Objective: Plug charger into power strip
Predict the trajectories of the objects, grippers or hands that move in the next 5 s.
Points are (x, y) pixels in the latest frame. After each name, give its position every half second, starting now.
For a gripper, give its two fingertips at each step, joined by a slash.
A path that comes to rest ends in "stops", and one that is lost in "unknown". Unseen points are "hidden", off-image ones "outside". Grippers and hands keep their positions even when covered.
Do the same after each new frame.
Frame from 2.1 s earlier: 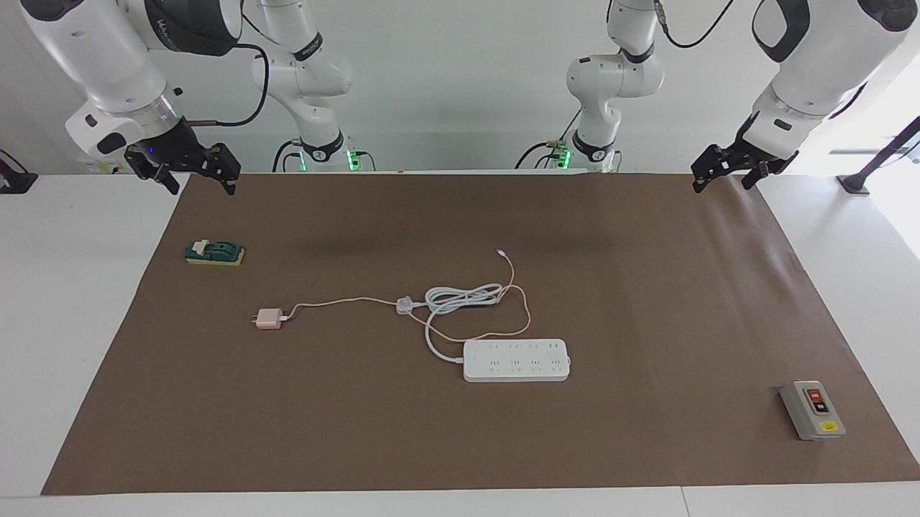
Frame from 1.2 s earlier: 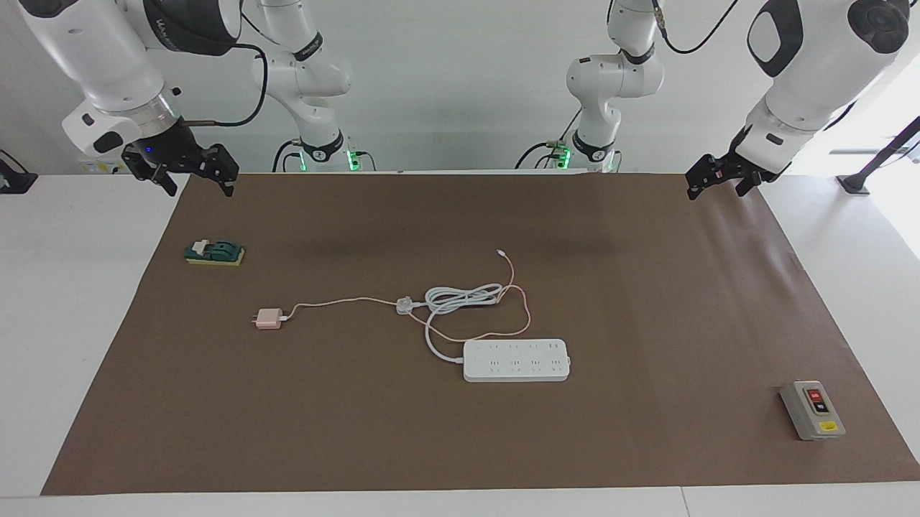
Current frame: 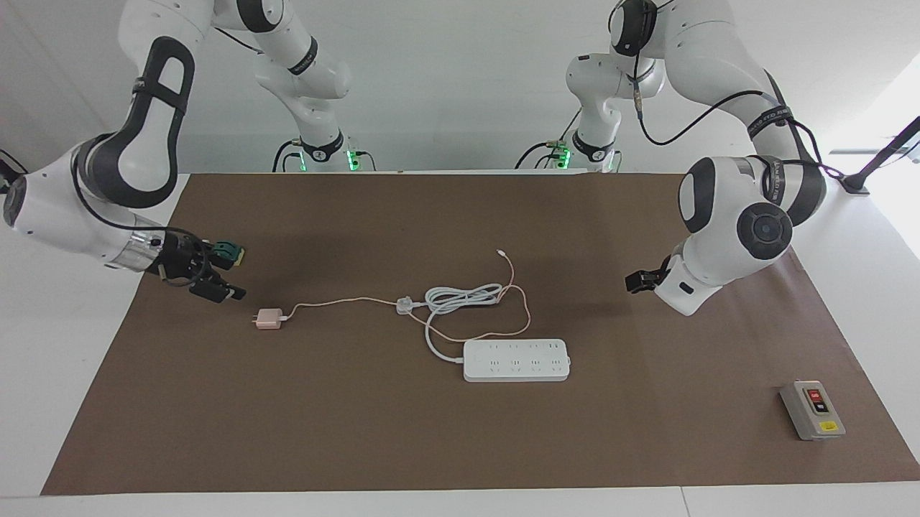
pink charger with cable: (269, 319) (269, 319) (269, 319) (270, 314) (270, 313) (312, 314) (368, 312) (422, 311) (481, 301) (498, 300) (496, 303)
robot's left gripper: (633, 289)/(676, 285) (584, 279)/(623, 283) (552, 268)/(575, 281) (535, 286)/(537, 304) (524, 308)/(516, 331) (513, 317)/(507, 334) (507, 301)/(504, 319) stops
robot's right gripper: (237, 274)/(245, 303) (260, 290)/(260, 323) (264, 298)/(262, 332) (271, 305)/(270, 329) (273, 308)/(272, 325) (312, 308)/(313, 328) (373, 304)/(375, 324) (436, 304)/(438, 325) (487, 294)/(491, 314) stops

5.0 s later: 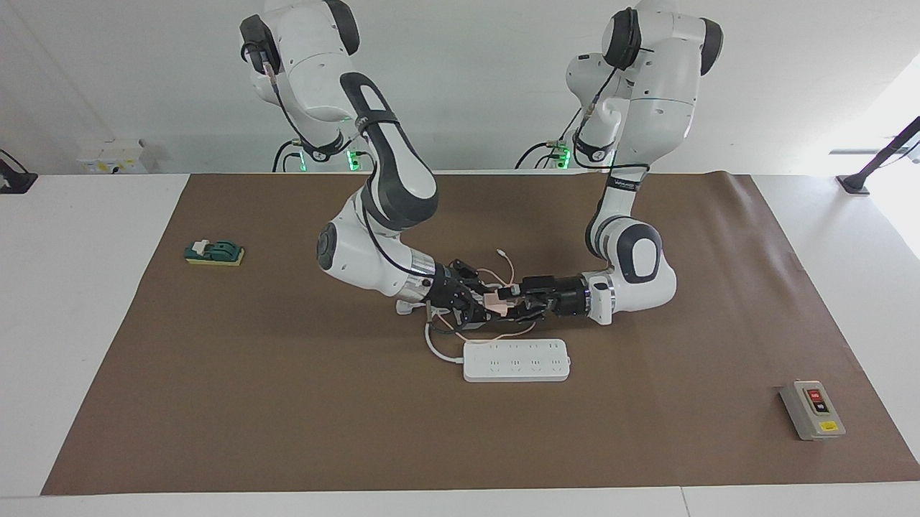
pink charger with cable: (496, 303) (496, 303) (496, 303) (496, 303) (496, 304) (497, 306) (499, 306) (510, 310) (539, 309) (579, 295) (617, 267)
robot's left gripper: (502, 297)/(499, 317) (502, 294)/(499, 314) (502, 290)/(496, 310) (503, 291)/(496, 311) (503, 292)/(495, 311) (498, 295)/(492, 309) (495, 298)/(492, 305) (500, 299)/(497, 307) (539, 306)/(539, 314) (595, 280)/(598, 284) (606, 260)/(614, 262)
robot's right gripper: (492, 296)/(496, 315) (492, 296)/(496, 315) (492, 296)/(496, 315) (492, 296)/(496, 315) (492, 296)/(496, 315) (493, 295)/(497, 315) (495, 294)/(498, 315) (471, 296)/(472, 337) (432, 284)/(431, 328) (372, 261)/(373, 303) (305, 239)/(316, 274)

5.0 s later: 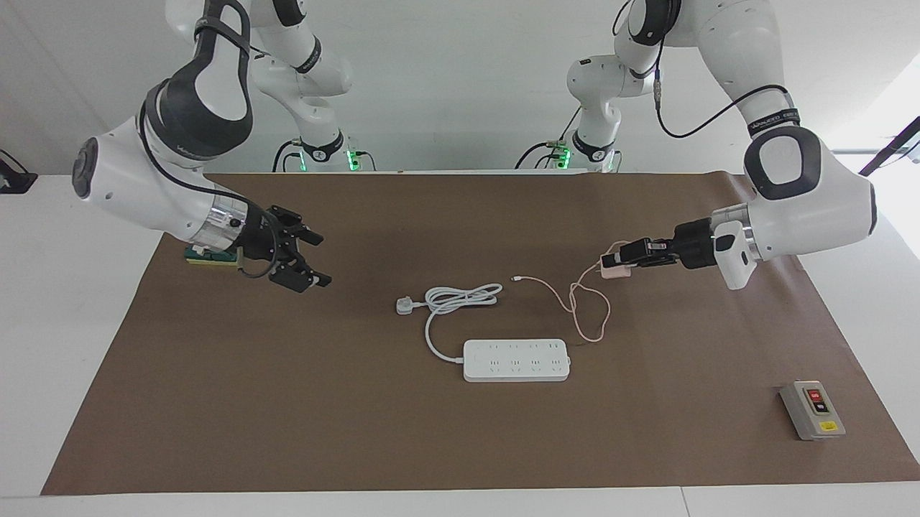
pink charger with cable: (615, 267) (641, 259) (688, 242) (698, 251) (629, 288) (575, 328) (563, 339) stops
robot's left gripper: (606, 261)/(614, 262) (647, 251)/(658, 252) (681, 236)/(691, 232) (704, 252)/(707, 241) (617, 300)/(614, 286) (581, 336)/(577, 322) (565, 345)/(561, 332) (564, 345)/(560, 332) (558, 346)/(554, 333) stops
robot's right gripper: (308, 240)/(319, 275) (252, 229)/(284, 247) (195, 216)/(244, 217) (184, 189)/(236, 189) stops

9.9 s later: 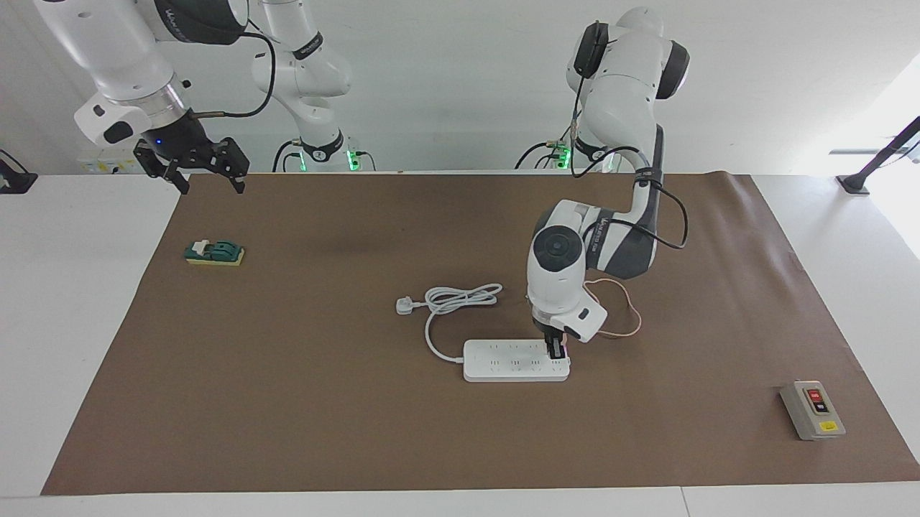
robot's left gripper: (555, 351)/(552, 338) (556, 351)/(553, 338) (556, 351)/(553, 338) (567, 358)/(561, 339) (632, 368)/(613, 327) (669, 320)/(676, 280) (712, 277)/(736, 245) (706, 281)/(745, 264) (702, 281)/(748, 274) (727, 246)/(768, 234) (713, 228)/(752, 214)

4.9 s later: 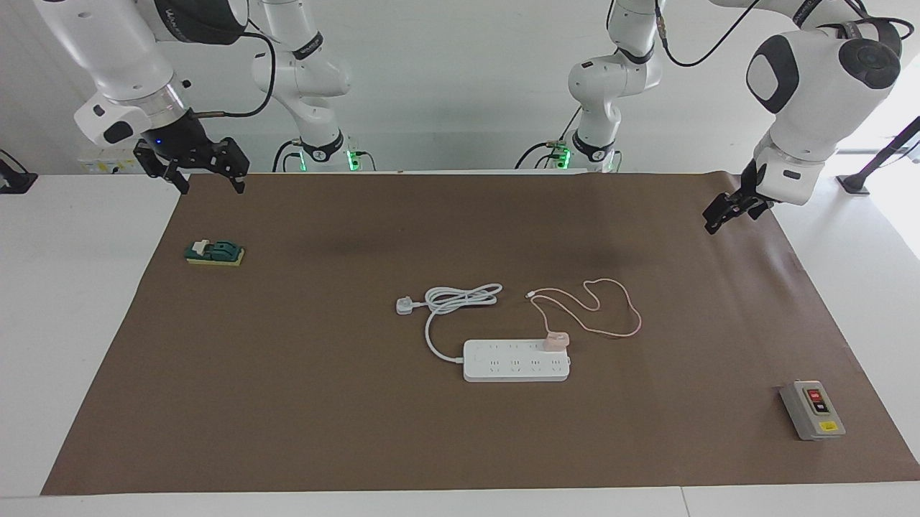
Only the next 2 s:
robot's left gripper: (713, 228)/(753, 214) (719, 225)/(757, 211) (701, 219)/(740, 208) (693, 216)/(734, 207) (687, 211)/(731, 207)

